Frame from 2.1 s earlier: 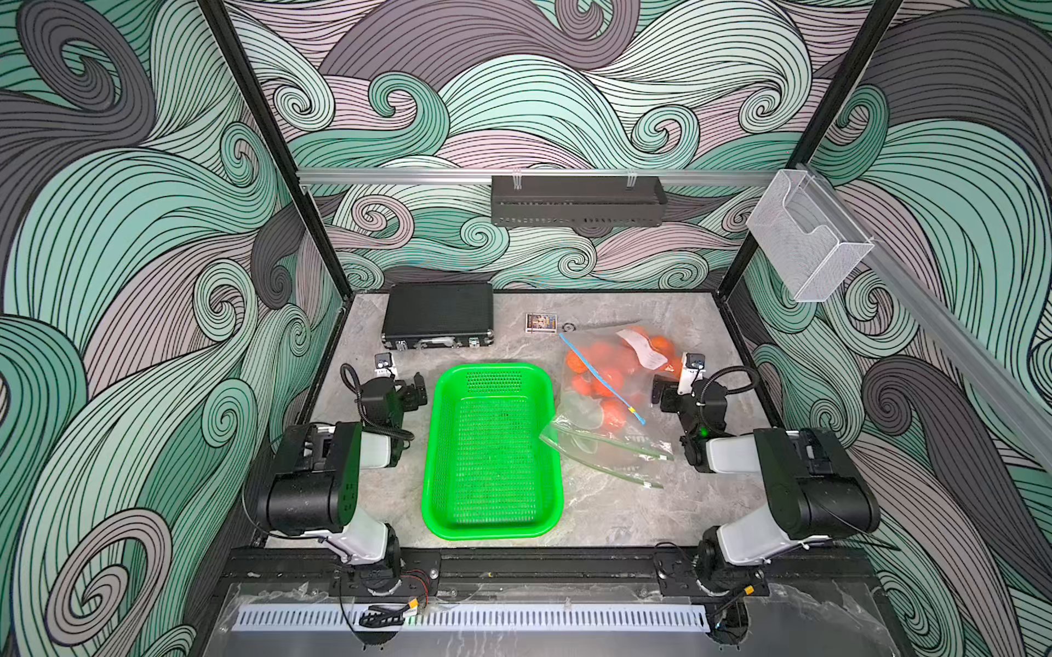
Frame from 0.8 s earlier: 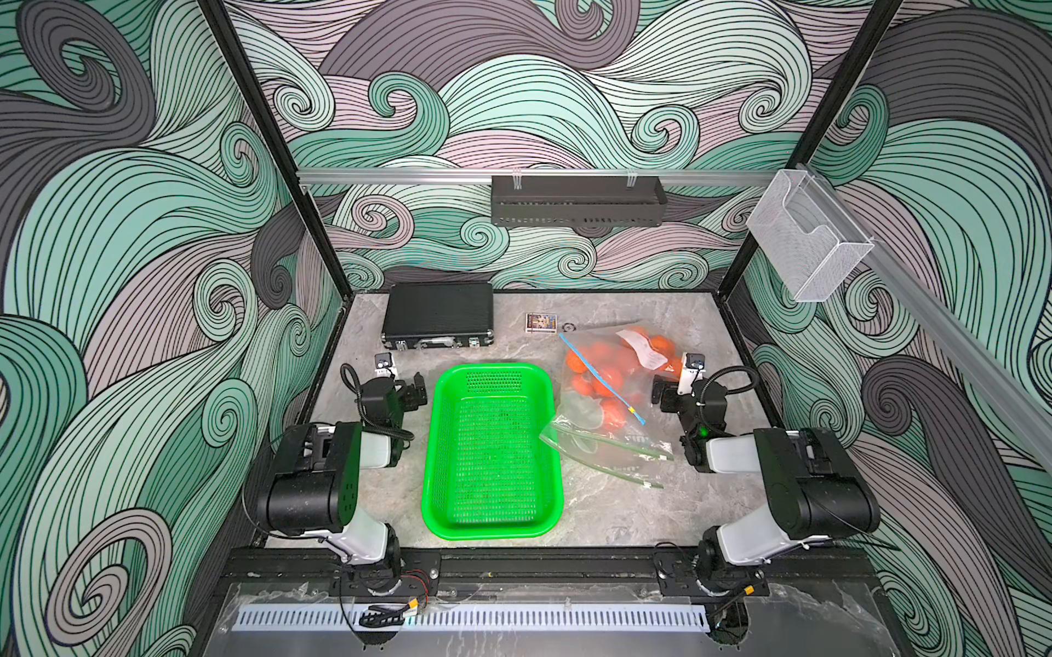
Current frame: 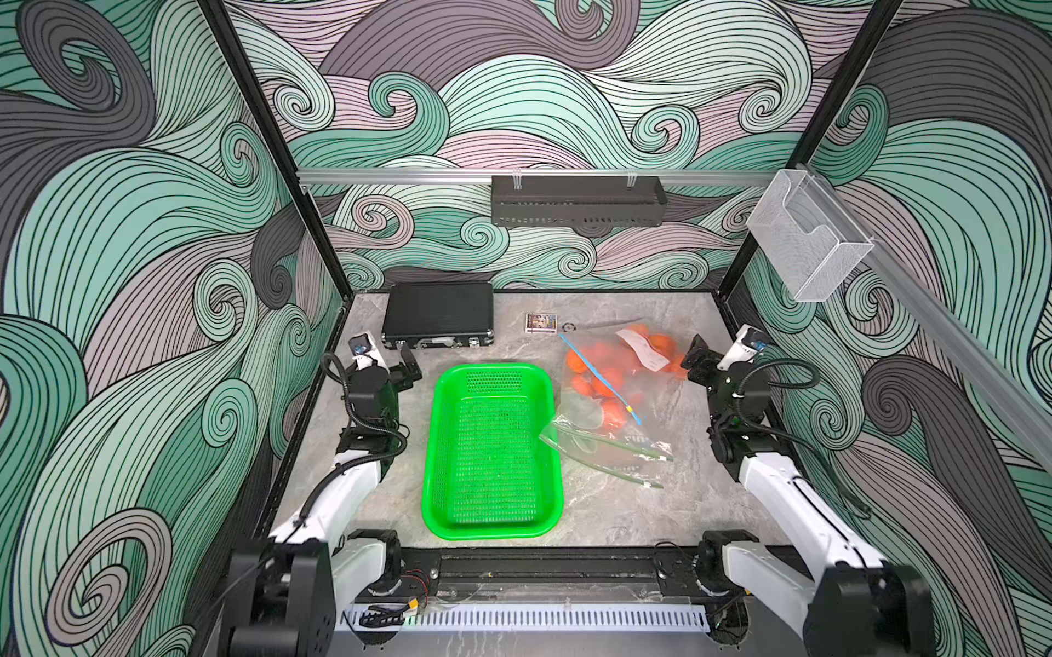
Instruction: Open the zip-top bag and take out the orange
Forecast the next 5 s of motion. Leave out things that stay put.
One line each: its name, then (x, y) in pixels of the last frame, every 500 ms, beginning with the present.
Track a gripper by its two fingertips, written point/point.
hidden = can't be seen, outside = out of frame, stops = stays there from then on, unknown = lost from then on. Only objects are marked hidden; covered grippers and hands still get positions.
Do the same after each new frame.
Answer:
clear bag of oranges with blue zipper: (628, 365) (628, 365) (628, 365) (628, 365) (629, 364) (631, 363) (640, 364) (643, 366) (649, 381) (658, 393) (658, 393)
robot's left gripper: (361, 360)/(404, 345) (394, 337)/(429, 326) (424, 404)/(454, 398) (422, 406)/(453, 403) (422, 407)/(454, 404) (421, 408)/(454, 406) (477, 351)/(500, 369) (582, 349)/(578, 389) (633, 385)/(617, 419) (651, 427)/(634, 452) (659, 425)/(645, 447)
robot's right gripper: (696, 336)/(733, 351) (673, 353)/(704, 360) (639, 443)/(662, 413) (632, 437)/(647, 415) (630, 427)/(644, 410) (642, 412)/(643, 410) (647, 403)/(649, 402) (650, 418)/(651, 417) (651, 438)/(652, 436) (650, 446)/(652, 445) (648, 448)/(649, 446)

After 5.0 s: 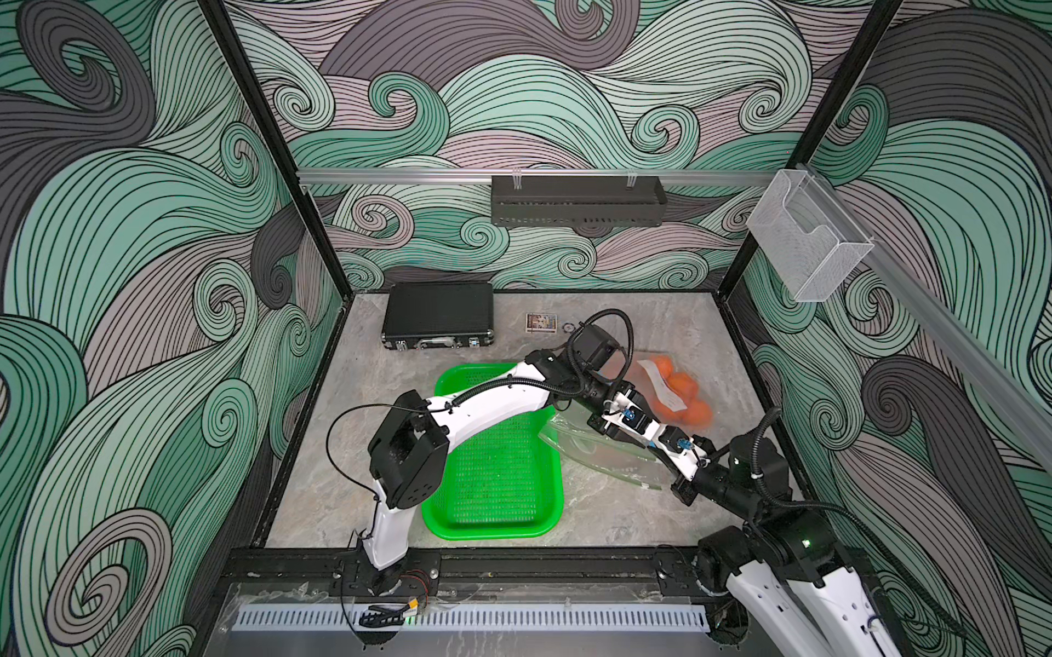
clear bag of oranges with blue zipper: (658, 393) (658, 393) (662, 397) (666, 402) (672, 407) (679, 412) (678, 412) (678, 412) (677, 414) (677, 412) (658, 373)
robot's left gripper: (659, 425)/(645, 447) (653, 438)/(649, 443) (653, 441)/(652, 443) (666, 437)/(665, 440) (662, 431)/(660, 434) (629, 397)/(627, 401) (620, 394)/(619, 397) (613, 389)/(611, 393) (609, 388)/(608, 391) (618, 380)/(617, 383) (657, 293)/(658, 296)
robot's right gripper: (648, 448)/(649, 446) (648, 450)/(649, 448) (656, 448)/(658, 446) (678, 451)/(680, 449) (695, 462)/(697, 460) (712, 465)/(714, 463) (715, 467)/(717, 465) (715, 467)/(716, 466) (696, 482)/(710, 462) (684, 468)/(706, 443) (706, 441)/(735, 425)

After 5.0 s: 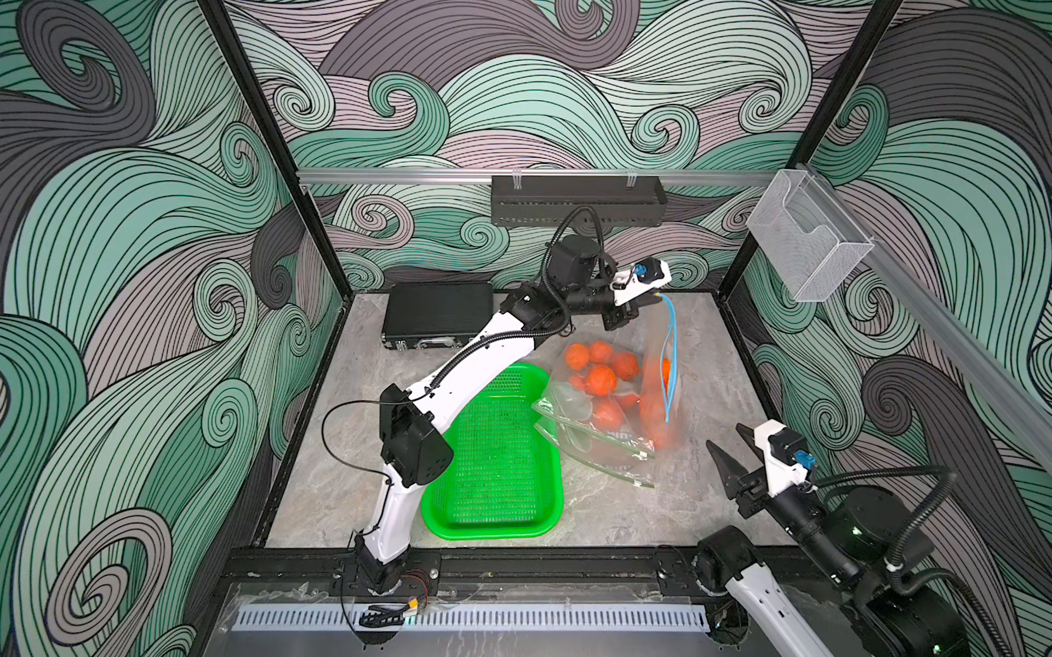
clear bag of oranges with blue zipper: (658, 373) (645, 320) (637, 349) (625, 368) (614, 377) (612, 391) (612, 393) (638, 373) (647, 442) (652, 490) (621, 483)
robot's left gripper: (657, 293)/(658, 296) (636, 242)/(639, 245) (590, 328)/(593, 330) (585, 414)/(587, 417) (575, 429)/(575, 432) (571, 448)/(571, 452) (571, 449)/(571, 453) (583, 407)/(583, 410) (564, 423)/(564, 428) (562, 465)/(562, 470) (568, 443)/(569, 446)
robot's right gripper: (706, 441)/(735, 425) (700, 428)/(726, 414) (673, 413)/(693, 407) (658, 417)/(678, 411) (650, 387)/(680, 381) (632, 358)/(662, 369) (627, 379)/(639, 386) (642, 334)/(643, 335) (663, 401)/(664, 401) (667, 452)/(667, 453) (640, 440)/(641, 441)

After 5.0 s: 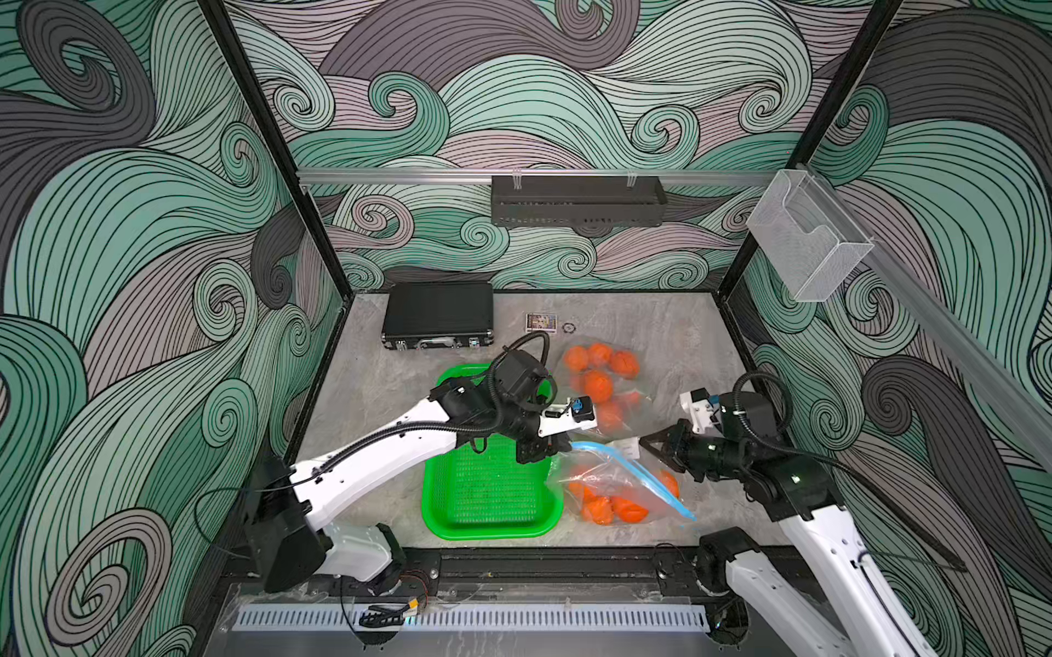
clear bag of oranges with blue zipper: (621, 483) (615, 419) (623, 408) (632, 438) (629, 464) (634, 478) (630, 478) (632, 475) (637, 473) (643, 471) (649, 469)
clear bag of oranges with green zipper: (598, 409) (602, 386) (608, 362) (613, 356) stops
robot's left gripper: (568, 443)/(569, 446) (575, 357)/(576, 360) (579, 341)/(580, 343) (561, 408)/(567, 436) (545, 465)/(555, 480) (560, 456)/(575, 469) (559, 461)/(574, 474) (562, 464)/(576, 477) (573, 457)/(588, 470) stops
robot's right gripper: (640, 440)/(641, 441) (631, 378)/(633, 379) (645, 357)/(646, 358) (643, 427)/(644, 428) (643, 440)/(660, 453) (654, 420)/(691, 430) (647, 443)/(680, 455) (641, 434)/(666, 446) (668, 428)/(694, 442) (669, 423)/(694, 440) (689, 422)/(691, 423)

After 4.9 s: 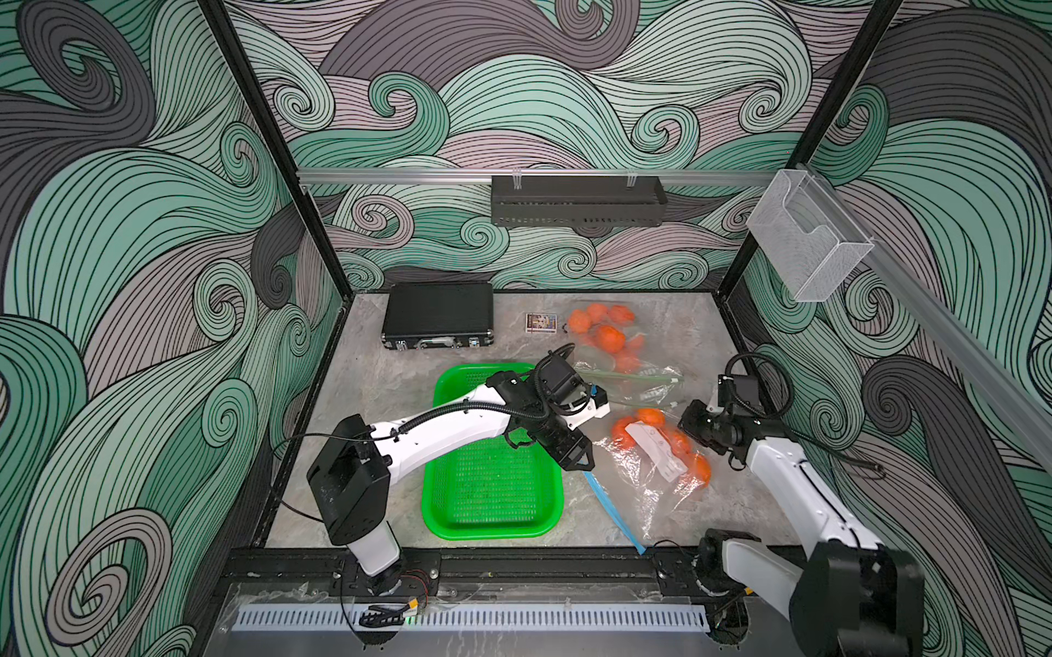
clear bag of oranges with blue zipper: (648, 470) (661, 462) stops
green plastic basket: (493, 450) (493, 450) (491, 450) (484, 451) (475, 453) (464, 456) (453, 458) (445, 417) stops
robot's left gripper: (578, 454)/(592, 468) (578, 457)/(592, 471) (597, 470)/(599, 472) (598, 462)/(599, 463) (553, 453)/(559, 456) (501, 410)/(544, 417) (495, 419)/(525, 420) (503, 403)/(510, 405) (506, 404)/(530, 407) (589, 454)/(592, 454) (596, 462)/(597, 462)
robot's right gripper: (684, 421)/(688, 424) (715, 423)/(717, 425) (727, 434)/(729, 435) (728, 434)/(729, 435) (727, 436)/(729, 437) (724, 436)/(726, 437) stops

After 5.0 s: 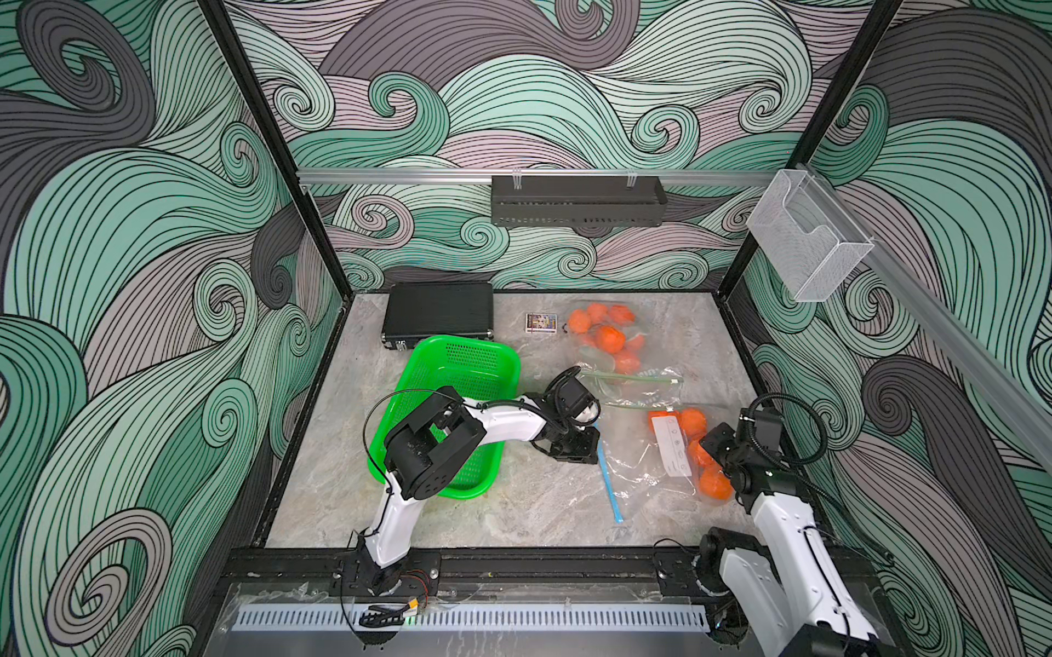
robot's left gripper: (595, 462)/(596, 462) (604, 462)/(605, 462) (607, 463)/(612, 463) (607, 464)/(610, 464) (608, 464)/(612, 464) (609, 464)/(615, 464) (609, 465)/(616, 465) (608, 464)/(616, 464) (608, 464)/(615, 464) (605, 465)/(615, 466) (608, 470)/(627, 475)
robot's right gripper: (717, 437)/(718, 439) (716, 438)/(718, 439) (716, 438)/(718, 439) (715, 428)/(716, 429) (711, 416)/(713, 417) (701, 400)/(702, 400) (709, 410)/(736, 424) (711, 392)/(762, 410) (702, 436)/(704, 437) (703, 449)/(705, 450) (685, 451)/(687, 452)

